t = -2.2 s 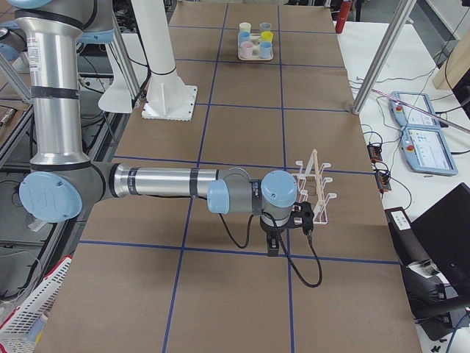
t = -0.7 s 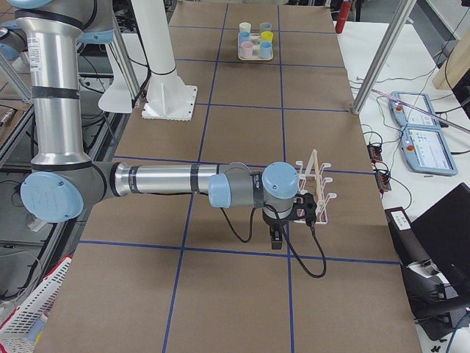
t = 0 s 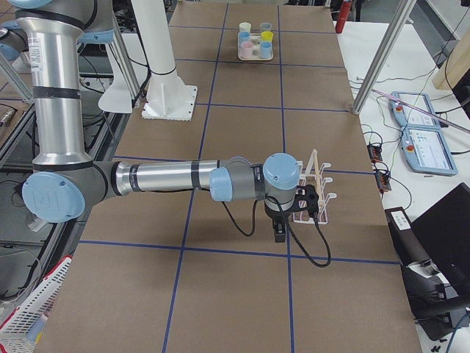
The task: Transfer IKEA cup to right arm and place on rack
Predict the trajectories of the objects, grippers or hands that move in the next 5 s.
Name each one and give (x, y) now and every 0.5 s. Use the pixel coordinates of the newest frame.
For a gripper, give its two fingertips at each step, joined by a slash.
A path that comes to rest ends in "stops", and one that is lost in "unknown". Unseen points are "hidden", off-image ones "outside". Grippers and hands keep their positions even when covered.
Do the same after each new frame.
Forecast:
white cup: (245, 29) (245, 29) (245, 29) (245, 29) (245, 29) (245, 29) (245, 29) (247, 25) (250, 20) (253, 16) hidden
robot's left gripper: outside (256, 4)/(256, 8) (248, 11)/(249, 16) (247, 14)/(248, 19) (246, 17)/(246, 23) (247, 20)/(247, 26) (245, 24)/(245, 29) (245, 27)/(245, 28) (247, 23)/(247, 23) (252, 12)/(252, 12) outside
robot's right gripper: (276, 209)/(279, 234) (275, 207)/(278, 233) (275, 206)/(278, 232) (275, 203)/(278, 229) (276, 202)/(279, 227) (276, 201)/(279, 227) (276, 201)/(279, 226) (278, 195)/(280, 220) (278, 194)/(281, 219) (278, 192)/(282, 217) (284, 183)/(288, 208)

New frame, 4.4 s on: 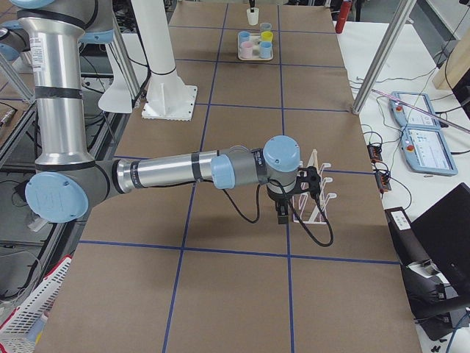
white cup: (253, 16) hidden hidden hidden hidden (292, 12) (288, 17) (284, 23) (281, 28) (282, 31) (283, 34)
robot's left gripper: (251, 13)/(251, 13) outside/(260, 0) outside outside (281, 1)/(281, 1) (287, 12)/(287, 12) (286, 24)/(286, 24) (278, 30)/(279, 29) (277, 34)/(277, 34) (279, 38)/(279, 38) (280, 41)/(280, 41)
robot's right gripper: (278, 193)/(281, 218) (282, 184)/(287, 209) (296, 168)/(302, 192) (305, 152)/(312, 176) (309, 133)/(312, 157) (309, 113)/(309, 137) (310, 87)/(308, 112) (297, 65)/(294, 89) (287, 56)/(284, 79) (282, 45)/(279, 67) (281, 37)/(277, 58)

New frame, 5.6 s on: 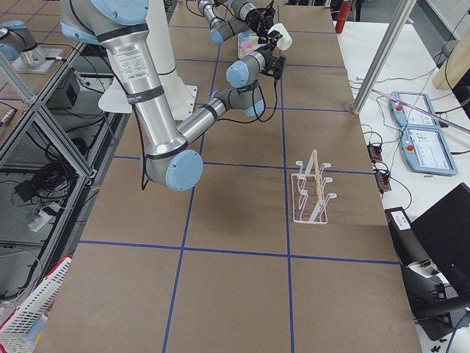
white cup: (281, 37) (279, 39) (275, 41) (274, 42) (274, 43) (275, 43) (284, 51) (301, 66) (321, 91) (341, 119) (348, 144)
robot's left gripper: (276, 43)/(276, 43) (274, 46)/(274, 45) (271, 48)/(271, 48) (268, 50)/(268, 49) (268, 51)/(268, 51) (266, 56)/(270, 45) (266, 56)/(271, 38) (271, 54)/(274, 39) (273, 45)/(274, 34) (273, 31)/(273, 26) (272, 23)/(272, 22)
robot's right gripper: (280, 36)/(275, 56) (282, 35)/(276, 55) (282, 36)/(275, 56) (281, 36)/(275, 56) (280, 37)/(275, 55) (281, 37)/(276, 52) (289, 39)/(285, 54) (308, 56)/(306, 72) (327, 79)/(327, 96) (347, 111)/(348, 127) (363, 145)/(365, 159)

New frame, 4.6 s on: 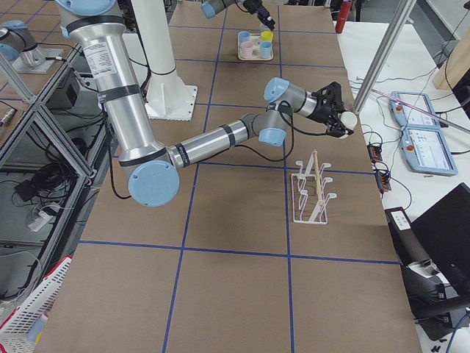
white cup: (345, 124) (349, 149) (353, 174) (351, 183) (346, 186) (342, 188) (340, 190) (337, 192) (335, 194) (332, 197) (330, 201)
robot's left gripper: (273, 29)/(274, 25) (272, 21)/(272, 20) (272, 16)/(273, 16) (272, 17)/(273, 16) (272, 17)/(273, 17) (272, 17)/(273, 16) (272, 17)/(273, 16) (272, 17)/(273, 16) (272, 16)/(273, 16) (274, 13)/(275, 13) (280, 4)/(280, 5)
robot's right gripper: (350, 117)/(351, 133) (365, 152)/(366, 165) (363, 175)/(364, 187) (355, 182)/(357, 194) (352, 184)/(354, 196) (349, 182)/(351, 194) (346, 183)/(348, 194) (343, 187)/(345, 198) (342, 186)/(344, 198) (342, 173)/(345, 188) (341, 151)/(344, 168)

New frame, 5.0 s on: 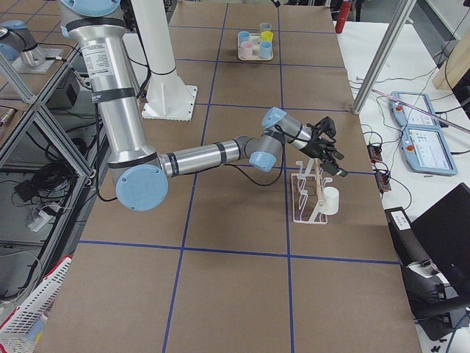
light blue cup: (244, 39) (244, 39) (244, 39) (244, 39) (244, 39) (244, 39) (244, 39) (244, 39) (244, 39) (243, 33) (250, 24)
robot's left gripper: (280, 4)/(280, 5) (279, 3)/(279, 7) (263, 9)/(263, 13) (253, 12)/(255, 17) (249, 19)/(250, 24) (245, 24)/(247, 30) (243, 28)/(244, 34) (243, 32)/(243, 35) (243, 34)/(243, 36) (242, 32)/(242, 32) (245, 17)/(245, 17)
robot's right gripper: (341, 150)/(343, 167) (336, 114)/(334, 136) (322, 83)/(319, 108) (310, 67)/(306, 92) (301, 61)/(299, 85) stops

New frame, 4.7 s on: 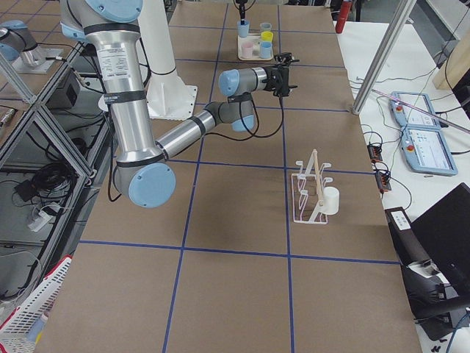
light blue cup: (243, 29) (256, 19) (268, 10) (279, 1) hidden hidden hidden (285, 18) (282, 22) (280, 26) (279, 27)
robot's left gripper: (242, 25)/(242, 25) (252, 10)/(252, 10) (268, 2)/(268, 2) outside outside outside (282, 11)/(282, 10) (279, 24)/(279, 23) (276, 29)/(277, 29) (274, 32)/(274, 32) (272, 33)/(273, 33)
robot's right gripper: (298, 62)/(296, 85) (296, 61)/(295, 85) (293, 58)/(291, 81) (293, 54)/(290, 77) (286, 41)/(282, 63) (276, 27)/(272, 48) (276, 21)/(272, 42) stops

